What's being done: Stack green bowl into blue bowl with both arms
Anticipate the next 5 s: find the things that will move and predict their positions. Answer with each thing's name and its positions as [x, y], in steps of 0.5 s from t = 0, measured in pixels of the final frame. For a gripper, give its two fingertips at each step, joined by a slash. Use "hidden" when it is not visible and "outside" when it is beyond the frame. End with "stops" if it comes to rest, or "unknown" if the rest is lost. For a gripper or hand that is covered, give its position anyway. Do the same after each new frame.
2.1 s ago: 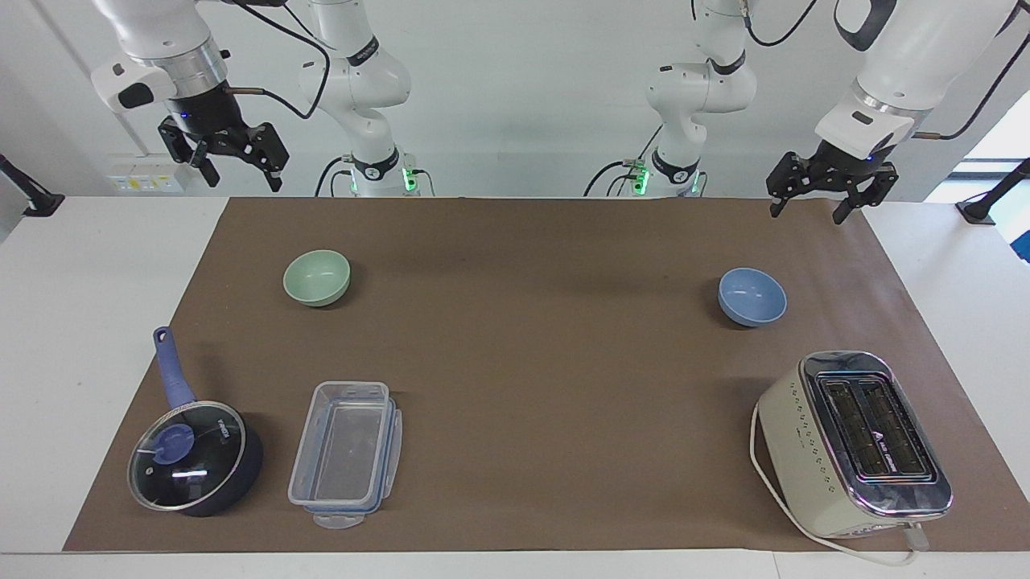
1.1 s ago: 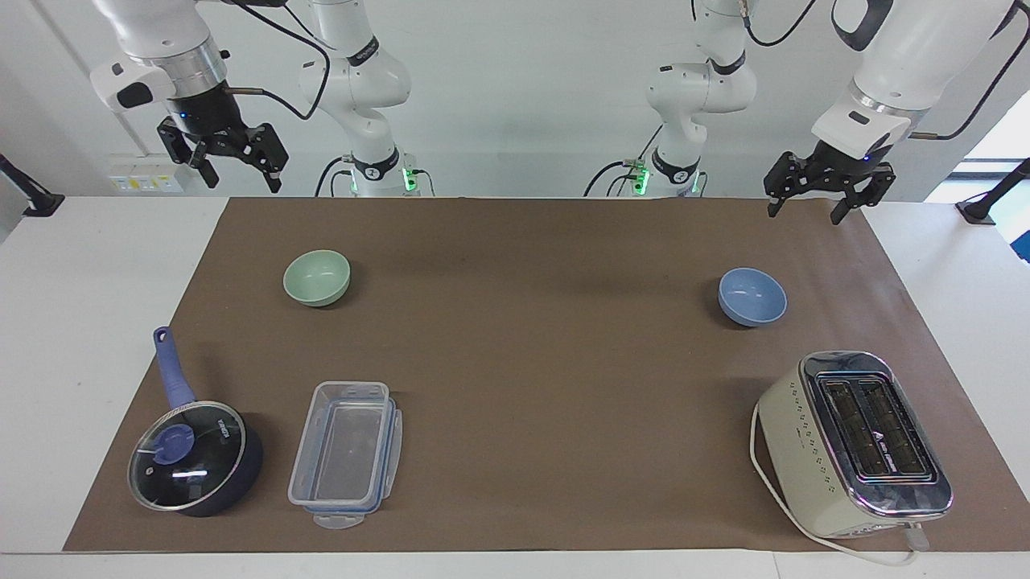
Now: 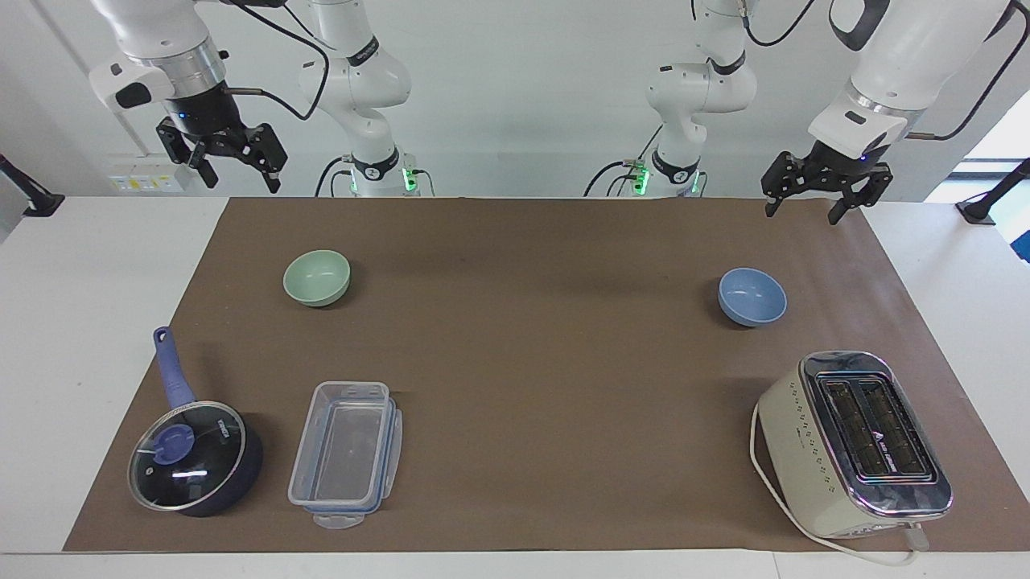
robot's left gripper: [773, 213]/[831, 219] [775, 213]/[833, 219] [776, 213]/[834, 219] [800, 216]/[858, 222] [820, 240]/[874, 246] [803, 267]/[851, 272] [774, 276]/[817, 281] [764, 283]/[802, 287] [761, 287]/[795, 290] [769, 290]/[799, 293] [766, 295]/[793, 298]
robot's right gripper: [215, 184]/[273, 189] [214, 184]/[273, 189] [214, 184]/[273, 190] [211, 184]/[269, 190] [211, 184]/[269, 190] [209, 185]/[266, 191] [209, 185]/[266, 191] [210, 184]/[267, 190] [216, 193]/[271, 199] [215, 215]/[269, 221] [240, 249]/[290, 253]

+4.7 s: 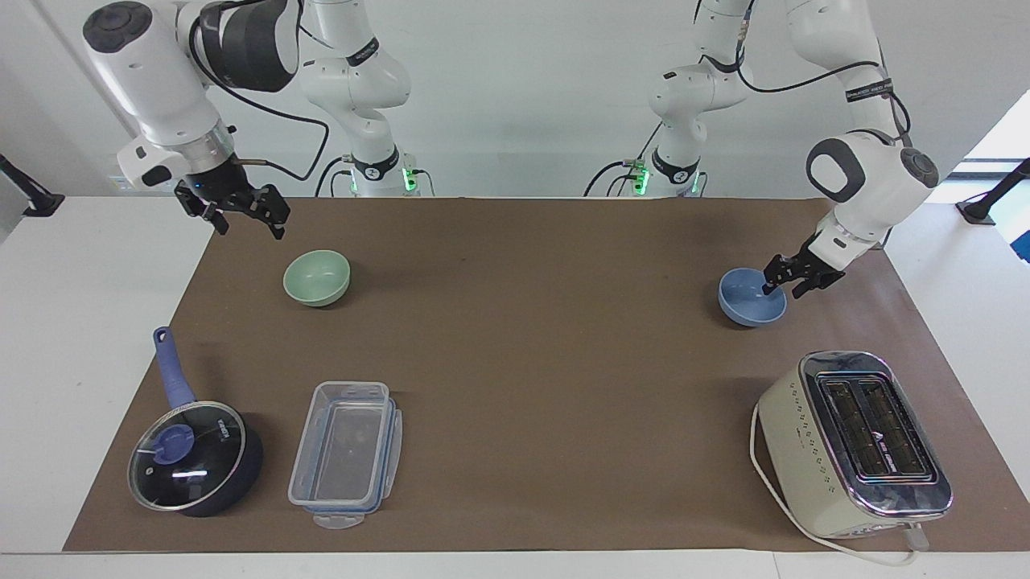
green bowl: [317, 278] [317, 278] [317, 278] [317, 278] [317, 278] [317, 278] [310, 280] [296, 267] [289, 245] [368, 240] [466, 238]
blue bowl: [752, 298] [750, 296] [749, 294] [745, 289] [704, 270] [606, 263] [540, 269] [523, 276] stops
robot's left gripper: [767, 293]/[795, 296] [764, 297]/[790, 300] [774, 300]/[776, 300] [777, 294]/[779, 295] [735, 278]/[736, 278] [630, 263]/[631, 263] [558, 273]/[560, 273] [545, 281]/[553, 282] [551, 270]/[590, 271] [632, 245]/[678, 251] [714, 231]/[768, 240]
robot's right gripper: [226, 230]/[278, 235] [245, 255]/[294, 259] [254, 278]/[300, 279] [265, 289]/[309, 289] [269, 291]/[311, 288] [279, 291]/[305, 287] [286, 290]/[288, 290] [252, 278]/[255, 277] [249, 253]/[251, 252] [317, 253]/[320, 253] [441, 235]/[443, 235]

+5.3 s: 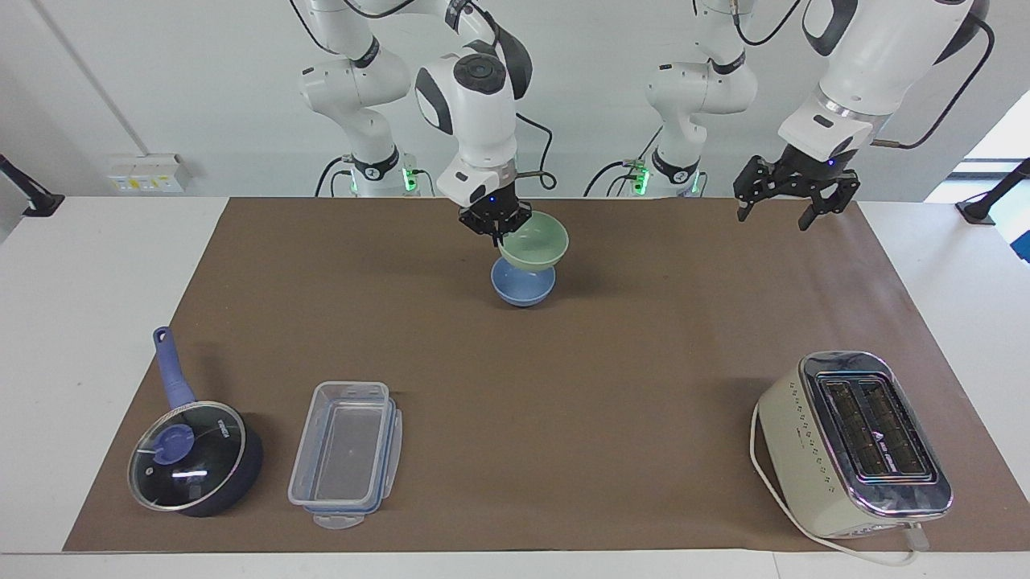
green bowl: [533, 241] [532, 253] [529, 258] [526, 263] stops
robot's left gripper: [745, 218]/[801, 226] [754, 216]/[811, 222] [766, 217]/[824, 222] [767, 217]/[825, 222] stops
robot's right gripper: [497, 244]/[499, 244] [499, 257]/[501, 257] [497, 264]/[499, 264] [495, 268]/[498, 268] [482, 269]/[512, 266] [430, 277]/[477, 277] [393, 254]/[446, 257] [355, 222]/[412, 229] [267, 194]/[325, 203] [211, 180]/[268, 190] [199, 177]/[256, 183]

